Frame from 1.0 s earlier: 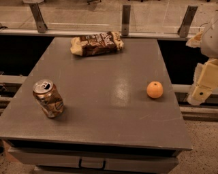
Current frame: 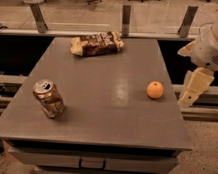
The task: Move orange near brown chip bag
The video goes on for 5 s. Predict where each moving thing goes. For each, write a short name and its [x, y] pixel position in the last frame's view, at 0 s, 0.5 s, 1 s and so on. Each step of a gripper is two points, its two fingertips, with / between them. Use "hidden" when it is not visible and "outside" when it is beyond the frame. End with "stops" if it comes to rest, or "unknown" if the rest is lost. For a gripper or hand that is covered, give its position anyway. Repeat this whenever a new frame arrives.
orange: [155, 90] [155, 90] [155, 90] [155, 90] [154, 90] [154, 82] [154, 73] [146, 68] [125, 55] [119, 52] [112, 50]
robot gripper: [182, 105]/[178, 53] [171, 110]/[170, 62] [160, 112]/[162, 67] [153, 106]/[155, 75] [146, 99]/[149, 83] [145, 90]/[148, 76] [145, 81]/[147, 68] [137, 76]/[139, 62] [117, 63]/[119, 49] [111, 60]/[114, 46] [104, 56]/[108, 44]

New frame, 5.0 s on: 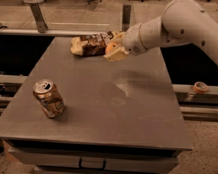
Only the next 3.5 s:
orange: [112, 50] [106, 48] [104, 48] [104, 49] [104, 53] stops
robot gripper: [104, 56]/[108, 44] [98, 53]/[103, 41] [96, 52]/[101, 41] [96, 54]/[103, 39] [95, 60]/[108, 34] [97, 63]/[115, 31] [107, 56]/[129, 20] [115, 50]/[141, 11]

